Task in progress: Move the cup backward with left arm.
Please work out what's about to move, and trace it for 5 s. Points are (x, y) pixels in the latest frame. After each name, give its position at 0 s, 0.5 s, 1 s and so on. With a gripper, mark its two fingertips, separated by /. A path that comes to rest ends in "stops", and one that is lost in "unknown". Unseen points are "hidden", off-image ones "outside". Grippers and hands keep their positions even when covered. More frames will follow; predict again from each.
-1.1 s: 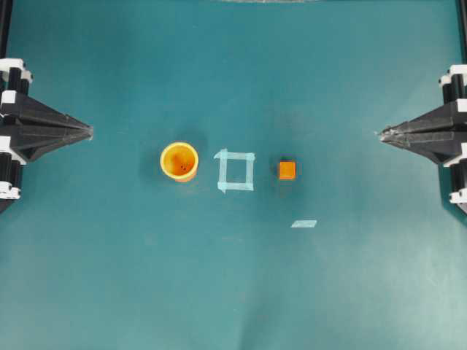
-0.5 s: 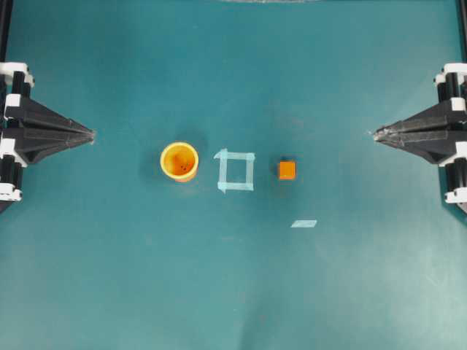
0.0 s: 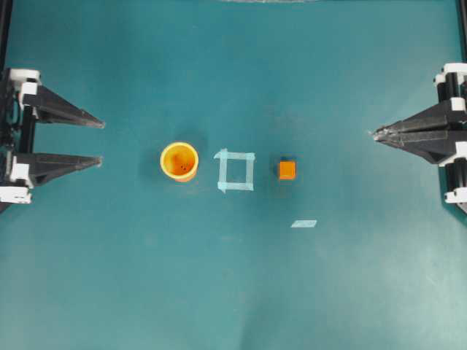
orange plastic cup: (180, 162) (180, 162) (180, 162) (180, 162) (181, 162) (183, 162) (187, 163) (191, 158) (195, 126) (201, 92) (198, 55)
robot's left gripper: (113, 118)/(110, 165) (143, 106)/(144, 162) (161, 122)/(162, 173) (167, 142)/(167, 188) (189, 142)/(189, 189) (206, 141)/(206, 185) (208, 148)/(207, 184) (211, 144)/(211, 181) (211, 104)/(216, 140) (218, 72)/(227, 106) (209, 31)/(223, 64)

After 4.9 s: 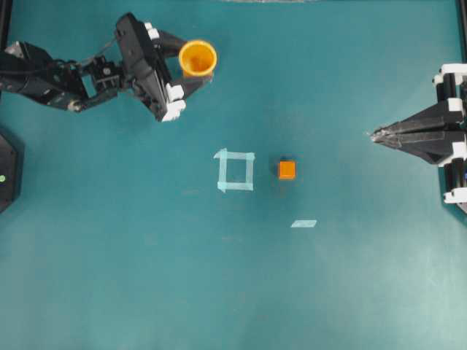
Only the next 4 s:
orange plastic cup: (198, 59) (200, 29) (196, 13) stops
robot's left gripper: (210, 35)/(223, 68) (210, 4)/(227, 34) outside/(224, 18) stops

